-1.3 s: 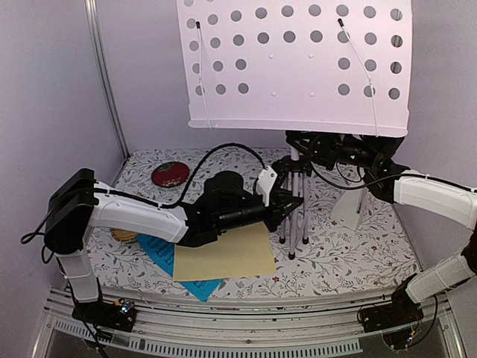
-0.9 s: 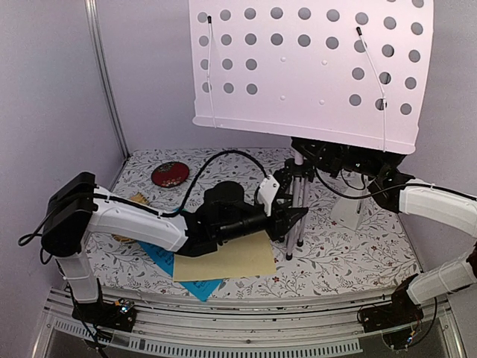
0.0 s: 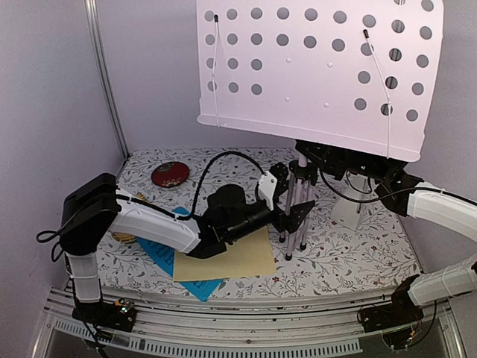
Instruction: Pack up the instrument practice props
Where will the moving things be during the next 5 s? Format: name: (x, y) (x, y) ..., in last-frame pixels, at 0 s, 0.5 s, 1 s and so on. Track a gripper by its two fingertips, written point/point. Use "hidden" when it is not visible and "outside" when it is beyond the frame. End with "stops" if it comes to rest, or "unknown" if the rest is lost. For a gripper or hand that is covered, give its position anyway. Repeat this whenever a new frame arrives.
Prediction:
pink perforated music stand: (315, 103) (323, 104) (328, 102) (331, 100) (313, 116) (286, 125) (255, 137) (250, 174) (250, 203) (251, 204) (254, 204)
robot's left gripper: (291, 182)/(313, 202) (299, 188)/(318, 206) (306, 189)/(317, 199) (297, 192)/(307, 203) (272, 208)/(282, 217) (253, 220)/(263, 225) (223, 217)/(233, 222) (198, 244)/(206, 251) (194, 252)/(202, 258) (203, 244)/(211, 251) (206, 241)/(214, 249)
robot's right gripper: (297, 143)/(297, 138) (302, 144)/(303, 140) (305, 141)/(306, 137) (307, 133)/(309, 130) (294, 143)/(295, 143) (308, 144)/(316, 143) (330, 144)/(345, 144) (364, 140)/(383, 140) (370, 144)/(391, 145) (367, 147)/(388, 149) (365, 148)/(386, 150)

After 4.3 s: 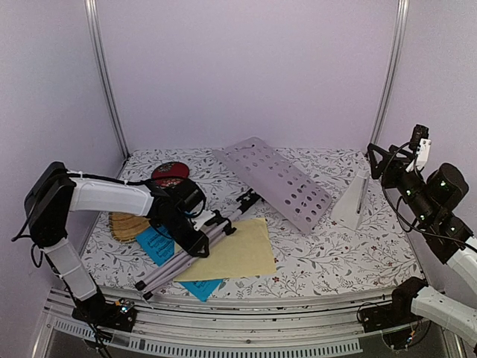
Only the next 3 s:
pink perforated music stand: (250, 204) (253, 204) (257, 204) stops
robot's left gripper: (200, 247)/(208, 254) (206, 241)/(214, 249) (209, 236)/(219, 246) (219, 219)/(233, 233) (177, 164)/(194, 169) (90, 192)/(110, 184) (95, 194)/(117, 190)
robot's right gripper: (369, 146)/(389, 147) (366, 148)/(386, 150) (364, 149)/(385, 152) (360, 151)/(380, 153) (374, 135)/(397, 143) (396, 201)/(415, 217) (374, 190)/(395, 195)

